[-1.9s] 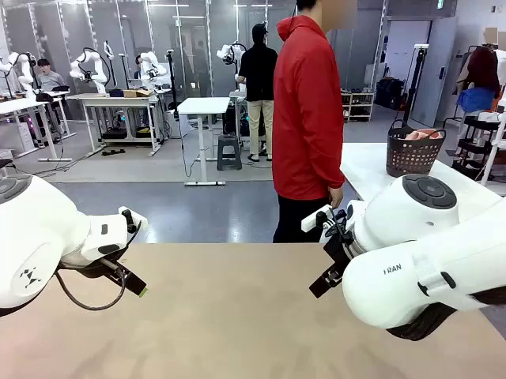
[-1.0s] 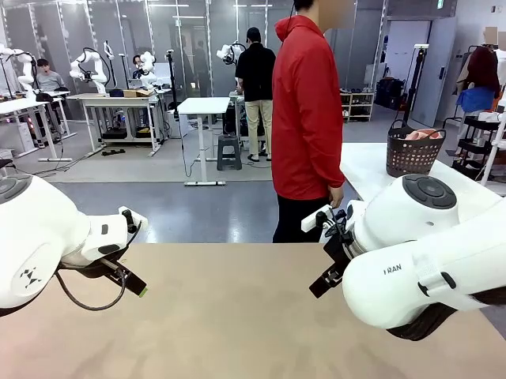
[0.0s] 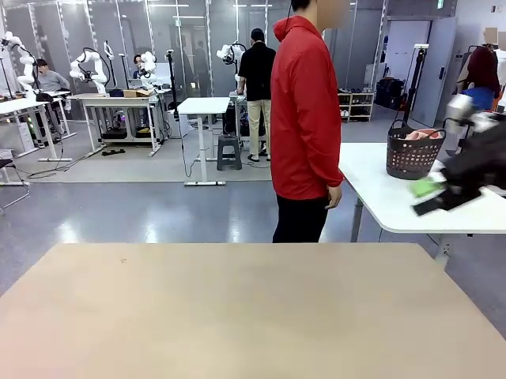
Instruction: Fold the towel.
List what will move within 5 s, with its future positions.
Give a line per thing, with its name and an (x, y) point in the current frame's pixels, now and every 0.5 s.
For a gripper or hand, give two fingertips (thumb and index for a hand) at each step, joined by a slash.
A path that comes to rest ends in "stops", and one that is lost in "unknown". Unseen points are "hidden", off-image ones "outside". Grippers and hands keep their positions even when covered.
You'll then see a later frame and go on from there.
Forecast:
black perforated basket: (414, 152) (414, 152) (414, 152) (400, 151) (371, 150) (338, 162) (343, 192) (359, 218) (375, 243) stops
pink towel: (415, 149) (415, 149) (415, 149) (402, 148) (372, 147) (338, 158) (342, 186) (357, 212) (372, 238) (370, 250) (379, 199)
hand on the left: (335, 204)/(326, 208) (335, 203)/(325, 206) (379, 159)/(377, 164) (388, 143)/(393, 153) (358, 152)/(368, 167) (308, 160)/(319, 176) (305, 167)/(308, 187) (332, 171)/(340, 179) (358, 175)/(371, 171) (377, 242)/(392, 239) (364, 193)/(375, 188)
hand on the right: outside outside outside outside (319, 180)/(319, 189) (315, 136)/(320, 142) (329, 155)/(340, 160) (353, 175)/(365, 180) (378, 195)/(391, 199) (377, 195)/(388, 199) outside
robot's left gripper: outside/(2, 223) outside outside stops
robot's right gripper: (411, 213)/(409, 194) outside outside stops

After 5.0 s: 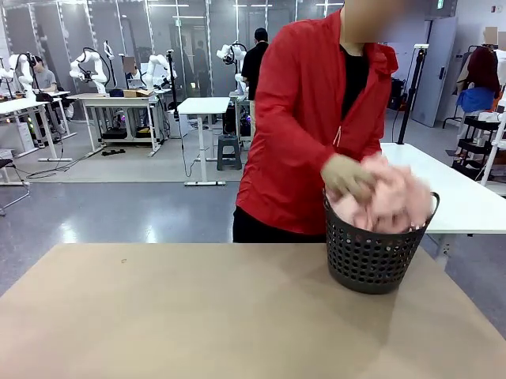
pink towel: (379, 199) (297, 251) (232, 291) (230, 284) (233, 266) (232, 252) (232, 238) (232, 238) (235, 235) (240, 233) (242, 232)
hand on the left: (364, 193)/(375, 188) (293, 222)/(286, 235) (236, 244)/(217, 273) (195, 240)/(195, 262) (210, 181)/(211, 199) (179, 173)/(181, 188) (147, 164)/(151, 178) (136, 165)/(144, 179) (144, 159)/(144, 173) (156, 157)/(148, 173) (159, 156)/(149, 171)
hand on the right: outside outside (379, 195)/(401, 193) (334, 167)/(359, 161) (247, 192)/(238, 211) (279, 183)/(272, 202) (311, 174)/(306, 193) (315, 170)/(315, 187) (318, 165)/(316, 179) (332, 158)/(328, 171) (336, 156)/(333, 171)
robot's left gripper: outside outside outside outside outside outside outside outside outside outside outside/(20, 130)
robot's right gripper: outside outside outside outside outside outside outside outside outside (473, 115)/(477, 131) (416, 101)/(416, 135)

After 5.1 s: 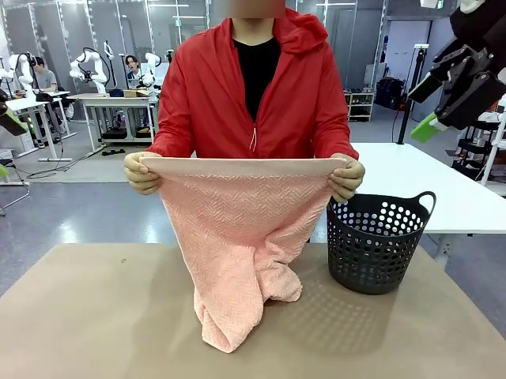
hand on the left: (159, 156)/(149, 171) (158, 156)/(148, 171) (160, 156)/(149, 172) (161, 155)/(151, 170) (158, 154)/(152, 167) (156, 153)/(152, 165) (156, 152)/(152, 164) (156, 151)/(152, 163) (157, 149)/(152, 162) (156, 153)/(151, 167) (152, 167)/(146, 186)
hand on the right: (336, 156)/(334, 171) (337, 157)/(334, 171) (338, 157)/(336, 171) (342, 155)/(338, 167) (343, 155)/(340, 167) (344, 155)/(341, 167) (345, 154)/(341, 165) (345, 153)/(341, 164) (345, 153)/(341, 162) (345, 154)/(341, 165) (347, 161)/(344, 179)
robot's left gripper: (2, 174)/(22, 134) outside/(20, 129) (66, 165)/(81, 128) (135, 160)/(143, 124) (159, 164)/(164, 131) (172, 176)/(177, 147) (179, 175)/(179, 172) stops
robot's right gripper: (414, 102)/(414, 137) (415, 100)/(417, 134) (359, 109)/(359, 145) (351, 103)/(353, 139) (332, 121)/(333, 154) (321, 148)/(323, 177) (316, 176)/(316, 182) (317, 178)/(317, 179) stops

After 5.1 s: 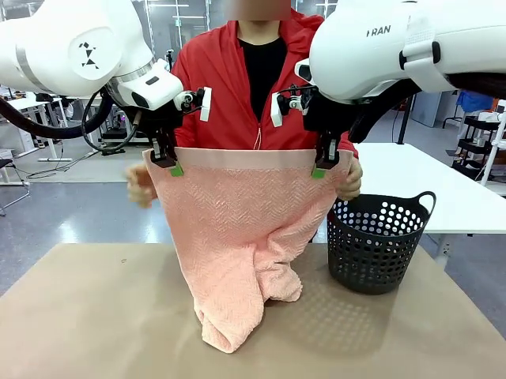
pink towel: (245, 227) (245, 227) (248, 215) (250, 207) (249, 209) (249, 209) (249, 200) (249, 192) (248, 198) (248, 210) (248, 213)
hand on the left: (152, 170)/(145, 190) outside outside outside outside outside outside outside outside (151, 144)/(135, 148) (152, 147)/(154, 152)
hand on the right: (348, 162)/(345, 182) outside outside outside outside (297, 149)/(310, 152) outside outside outside (340, 148)/(347, 174) (339, 147)/(337, 161)

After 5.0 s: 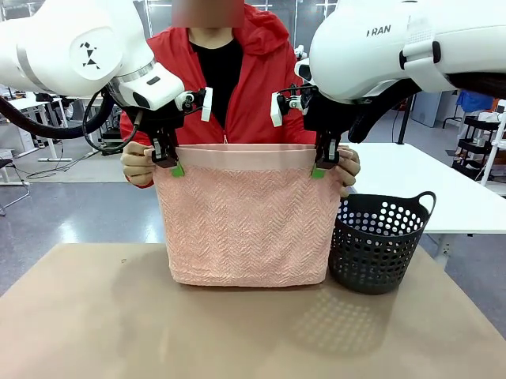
hand on the left: (152, 147)/(154, 152) (153, 147)/(154, 152) (153, 143)/(154, 148) (149, 138)/(161, 147) (124, 139)/(160, 146) (124, 137)/(159, 144) (122, 136)/(157, 144) (120, 136)/(156, 143) (120, 134)/(156, 141) (120, 134)/(156, 141) (132, 159)/(160, 169)
hand on the right: (339, 147)/(337, 161) (339, 148)/(337, 160) (344, 147)/(338, 159) (345, 143)/(335, 153) (348, 142)/(336, 149) (348, 141)/(338, 149) (347, 139)/(339, 148) stops
robot's left gripper: (180, 174)/(180, 173) (179, 177)/(180, 170) (175, 167)/(178, 141) (157, 118)/(157, 85) (159, 133)/(159, 96) (169, 140)/(172, 109) (181, 152)/(184, 126) (182, 164)/(183, 153) (180, 163)/(182, 154) (182, 158)/(183, 158) (182, 159)/(182, 158)
robot's right gripper: (316, 176)/(316, 177) (316, 176)/(316, 178) (319, 150)/(320, 174) (340, 95)/(341, 129) (340, 106)/(342, 143) (327, 113)/(332, 145) (320, 130)/(324, 156) (312, 155)/(314, 169) (312, 158)/(312, 162) (310, 164)/(311, 165) (310, 162)/(311, 163)

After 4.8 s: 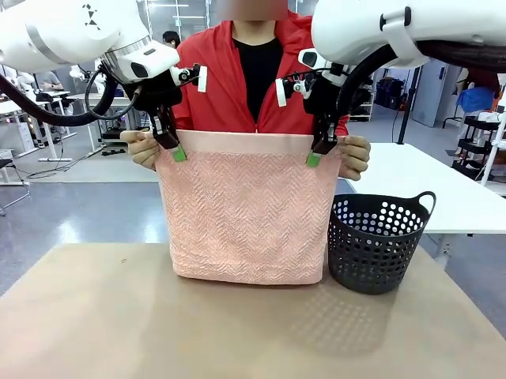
pink towel: (247, 205) (247, 206) (247, 206) (247, 207) (245, 201) (246, 185) (246, 177) stops
hand on the left: (121, 136)/(157, 142) (148, 195)/(163, 209) (171, 244)/(169, 263) (174, 249)/(172, 265) (166, 219)/(164, 232) (157, 155)/(152, 171) (153, 126)/(148, 144) (150, 126)/(129, 140) (148, 132)/(146, 145) (149, 134)/(159, 146) (150, 133)/(161, 145)
hand on the right: (345, 138)/(339, 148) outside outside outside outside (336, 130)/(342, 140) (336, 130)/(343, 140) (336, 129)/(352, 147) (339, 135)/(341, 150) (339, 137)/(331, 147) (339, 136)/(332, 145)

